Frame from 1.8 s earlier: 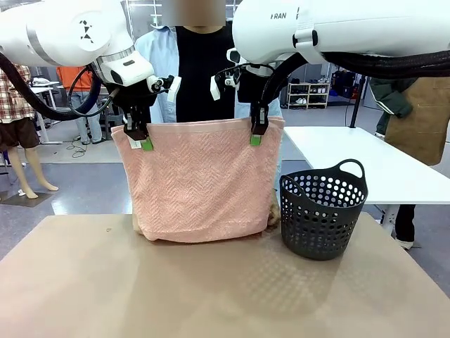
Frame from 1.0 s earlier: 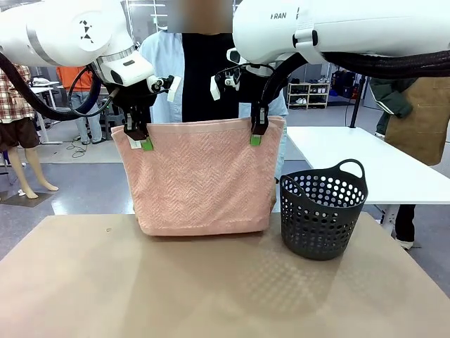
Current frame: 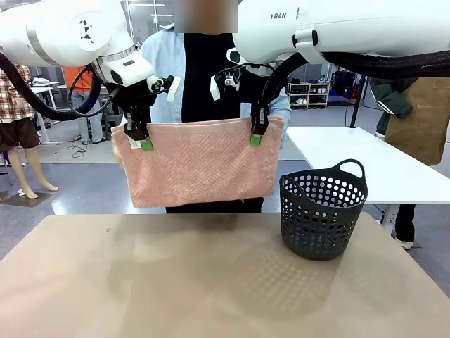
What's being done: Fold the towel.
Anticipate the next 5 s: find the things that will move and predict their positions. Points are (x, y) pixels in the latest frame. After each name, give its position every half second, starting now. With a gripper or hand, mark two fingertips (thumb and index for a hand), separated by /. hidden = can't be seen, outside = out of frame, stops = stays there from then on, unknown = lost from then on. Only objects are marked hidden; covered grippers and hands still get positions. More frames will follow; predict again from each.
pink towel: (200, 164) (200, 164) (200, 164) (200, 163) (200, 162) (201, 159) (201, 156) (194, 162) (187, 169) (180, 187) (176, 254)
hand on the left: (128, 146)/(127, 154) (123, 135)/(124, 142) (118, 124)/(120, 130) (115, 124)/(125, 134) (116, 124)/(128, 133) (116, 121)/(128, 130) (118, 119)/(127, 130) (117, 130)/(121, 141) (117, 140)/(115, 152) (116, 163)/(109, 175) (118, 236)/(106, 246)
hand on the right: (269, 138)/(268, 147) (275, 129)/(273, 138) (280, 119)/(278, 128) (280, 116)/(274, 130) (279, 115)/(270, 126) (280, 113)/(270, 124) (280, 111)/(271, 122) (270, 127)/(264, 139) (259, 143)/(256, 155) (249, 169)/(251, 181) (238, 232)/(252, 247)
robot's left gripper: (150, 147)/(150, 146) (150, 147)/(150, 146) (150, 147)/(150, 146) (150, 147)/(150, 146) (149, 149)/(151, 144) (148, 150)/(152, 140) (141, 126)/(146, 105) (102, 92)/(101, 72) (31, 101)/(20, 81) outside outside
robot's right gripper: (255, 143)/(256, 144) (255, 143)/(256, 144) (255, 143)/(256, 144) (255, 143)/(256, 144) (255, 142)/(256, 144) (255, 129)/(257, 147) (265, 98)/(265, 118) (307, 61)/(304, 79) (385, 61)/(375, 79) (435, 82)/(418, 99) (440, 89)/(422, 107)

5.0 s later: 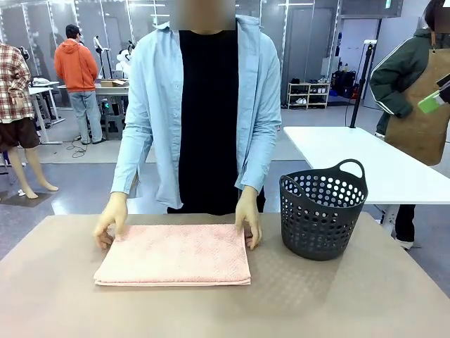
pink towel: (176, 254) (163, 251) (197, 253) (195, 256) (194, 261) (194, 265) stops
black perforated basket: (322, 213) (322, 213) (322, 213) (322, 213) (322, 213) (322, 213) (318, 205) (306, 185) (295, 165) (306, 151) (332, 141)
hand on the left: (118, 236)/(106, 246) (117, 234)/(101, 233) (221, 223)/(216, 235) (200, 207)/(198, 217) (171, 198)/(170, 205) (150, 206)/(147, 212) (167, 215)/(164, 221) (199, 211)/(194, 218) (231, 207)/(225, 214) (253, 204)/(247, 211) (270, 201)/(263, 208)
hand on the right: (238, 232)/(252, 247) (224, 235)/(236, 242) (228, 237)/(234, 247) (222, 243)/(233, 252) (226, 245)/(236, 254) (254, 220)/(255, 229) (283, 178)/(281, 185) (289, 158)/(291, 164) (296, 139)/(300, 143) (307, 128)/(311, 134) (321, 123)/(322, 132)
robot's left gripper: outside outside outside outside outside outside outside (43, 177)/(25, 171) (92, 217)/(75, 221) (141, 230)/(125, 243) (148, 235)/(131, 248)

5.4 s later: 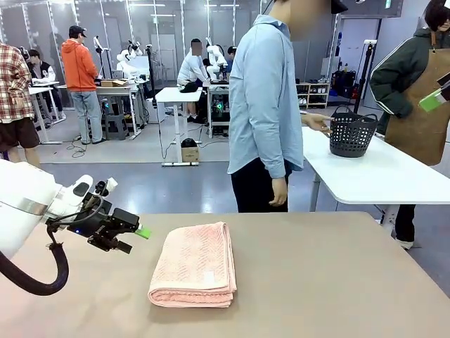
pink towel: (194, 265) (194, 265) (194, 265) (194, 265) (196, 265) (199, 265) (200, 271) (199, 271) (195, 273) (157, 271) (84, 271)
hand on the left: (284, 199)/(276, 206) (297, 196)/(290, 202) (291, 195)/(284, 201) (282, 198)/(274, 204) (264, 207)/(257, 213) (254, 204)/(246, 210) (258, 181)/(251, 188) (257, 178)/(250, 185) (261, 180)/(254, 187) (262, 187)/(255, 193) (263, 187)/(255, 193)
robot's left gripper: (149, 236)/(132, 249) (152, 233)/(139, 249) (159, 241)/(147, 259) (168, 242)/(156, 262) (177, 253)/(174, 259) (177, 255)/(177, 256) (177, 258)/(176, 261) (176, 260)/(175, 262) (173, 259)/(172, 262) (138, 251)/(136, 253) (69, 244)/(67, 246)

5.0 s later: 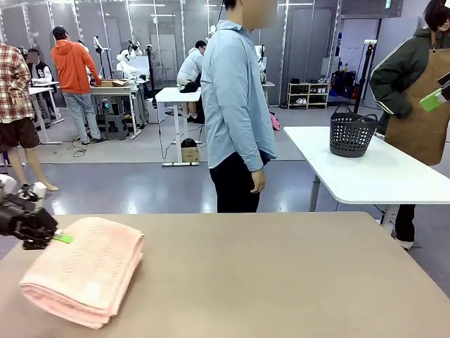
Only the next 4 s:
pink towel: (84, 271) (69, 268) (53, 265) stops
robot's left gripper: (69, 244)/(67, 246) (41, 244)/(39, 246) (36, 241)/(30, 253) (38, 235)/(29, 248) (35, 229)/(24, 247) stops

